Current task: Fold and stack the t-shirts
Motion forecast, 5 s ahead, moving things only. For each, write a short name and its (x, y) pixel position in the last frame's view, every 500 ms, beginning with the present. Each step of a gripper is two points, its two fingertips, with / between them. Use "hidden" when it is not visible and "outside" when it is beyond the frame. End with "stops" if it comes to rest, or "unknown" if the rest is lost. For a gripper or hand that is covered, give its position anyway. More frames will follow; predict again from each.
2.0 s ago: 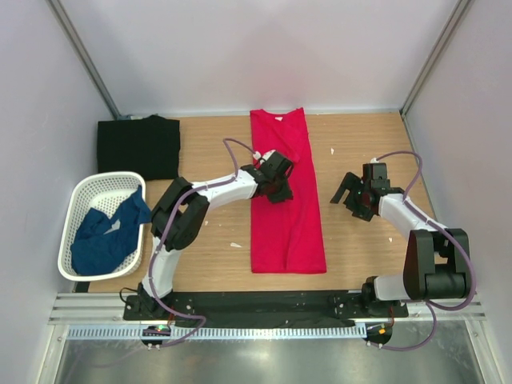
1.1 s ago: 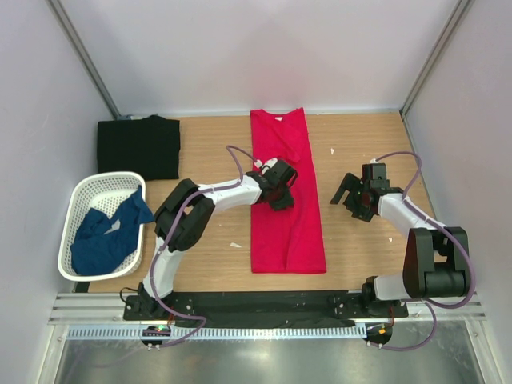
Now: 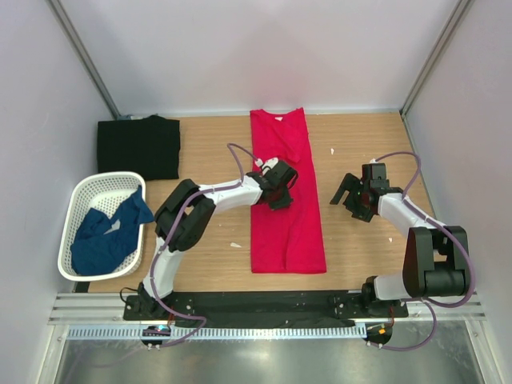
red t-shirt: (286, 194) (286, 194) (286, 194) (286, 194) (286, 194) (286, 194) (286, 194) (285, 194) (283, 191) (282, 178) (283, 167)
robot's left gripper: (287, 205)/(287, 205) (283, 202)/(283, 202) (272, 206)/(286, 203) (237, 245)/(252, 240) (247, 257)/(259, 252) (247, 266)/(257, 261) (253, 266)/(255, 265) (255, 265)/(255, 265) (251, 256)/(251, 256) (250, 220)/(250, 220) (255, 190)/(256, 190)
robot's right gripper: (332, 203)/(352, 215) (332, 204)/(352, 216) (322, 207)/(343, 218) (318, 234)/(339, 244) (316, 250)/(332, 258) (318, 260)/(331, 267) (319, 266)/(326, 269) (322, 269)/(322, 269) (319, 254)/(319, 254) (313, 219)/(313, 219) (314, 181)/(314, 181)

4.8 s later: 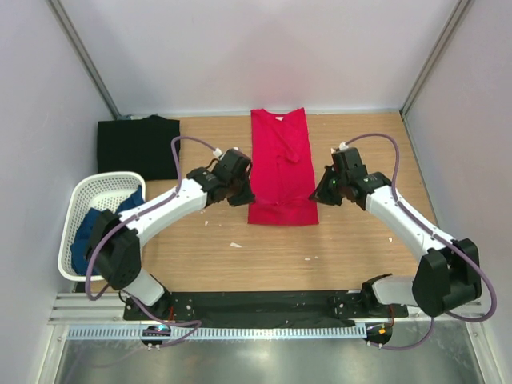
red t-shirt: (282, 170) (284, 165) (284, 162) (284, 161) stops
robot's left gripper: (253, 200)/(253, 200) (252, 184)/(252, 184) (255, 170)/(255, 170) (256, 163)/(256, 163) (246, 159)/(262, 154) (248, 180)/(266, 174) (269, 178)/(271, 177) (272, 165)/(274, 164) (268, 162)/(271, 161) (242, 164)/(258, 160) (219, 201)/(243, 193)
robot's right gripper: (312, 198)/(312, 198) (315, 168)/(315, 168) (312, 162)/(312, 162) (311, 158)/(311, 159) (304, 147)/(318, 154) (300, 165)/(306, 168) (298, 170)/(299, 171) (296, 159)/(296, 159) (297, 154)/(298, 154) (308, 151)/(324, 154) (317, 182)/(342, 190)

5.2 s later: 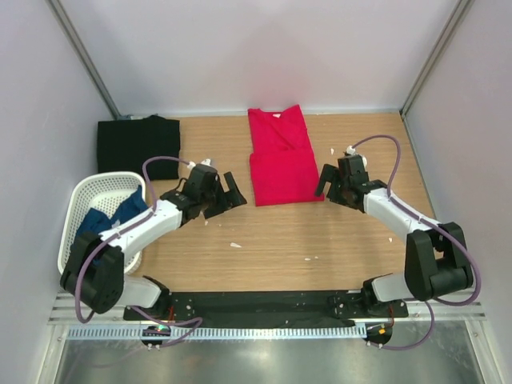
red t-shirt: (284, 158) (284, 158) (284, 158) (282, 164) (278, 187) (276, 210) (273, 206) (272, 196) (273, 188) (275, 181) (273, 176)
robot's left gripper: (224, 210)/(245, 201) (243, 214)/(260, 204) (252, 203)/(264, 196) (258, 199)/(258, 199) (253, 242)/(253, 242) (243, 256)/(243, 256) (236, 230)/(236, 230) (236, 206)/(236, 206) (237, 187)/(237, 186) (239, 172)/(239, 172) (236, 161)/(237, 161)
robot's right gripper: (317, 193)/(341, 201) (316, 195)/(333, 202) (317, 194)/(328, 198) (321, 196)/(321, 196) (317, 236)/(317, 236) (323, 253)/(323, 253) (322, 220)/(322, 220) (317, 186)/(317, 186) (313, 165)/(313, 165) (312, 155)/(312, 155) (305, 146)/(305, 146)

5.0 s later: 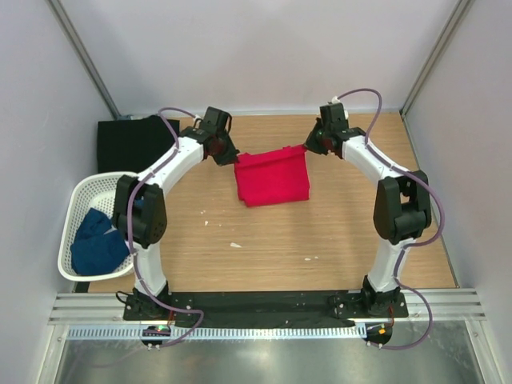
red t-shirt: (273, 176) (269, 171) (269, 170) (269, 171) (269, 171) (268, 170) (268, 170) (268, 170) (267, 169) (244, 165) (199, 161)
robot's left gripper: (236, 160)/(237, 160) (227, 155)/(238, 148) (233, 152)/(236, 150) (243, 152)/(243, 151) (240, 148)/(241, 148) (228, 142)/(243, 135) (224, 170)/(240, 160) (234, 176)/(247, 166) (246, 166)/(247, 166) (222, 155)/(222, 155) (182, 142)/(183, 142)
robot's right gripper: (306, 146)/(306, 146) (295, 137)/(306, 143) (299, 139)/(303, 140) (291, 134)/(292, 134) (289, 135)/(291, 135) (284, 132)/(305, 136) (293, 163)/(314, 167) (298, 175)/(320, 181) (301, 179)/(324, 186) (307, 180)/(331, 187) (309, 181)/(332, 188)

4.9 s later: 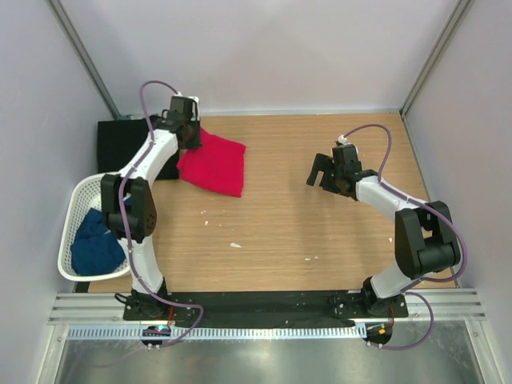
red t-shirt: (213, 162) (171, 156) (157, 152) (150, 148) (142, 144) (141, 146) (139, 146) stops
robot's left gripper: (196, 146)/(196, 146) (155, 135)/(155, 135) (135, 134)/(135, 134) (121, 130)/(122, 130) (115, 136)/(116, 135) (103, 140)/(116, 133) (103, 133)/(125, 120) (136, 130)/(156, 118) (141, 126)/(159, 115) (140, 128)/(158, 116) (127, 119)/(148, 103)
robot's right gripper: (309, 181)/(332, 189) (309, 181)/(332, 188) (308, 182)/(331, 190) (307, 182)/(330, 190) (305, 178)/(328, 185) (303, 178)/(326, 185) (298, 177)/(321, 184) (298, 175)/(321, 181) (296, 171)/(319, 177) (296, 157)/(319, 164) (321, 139)/(348, 147)

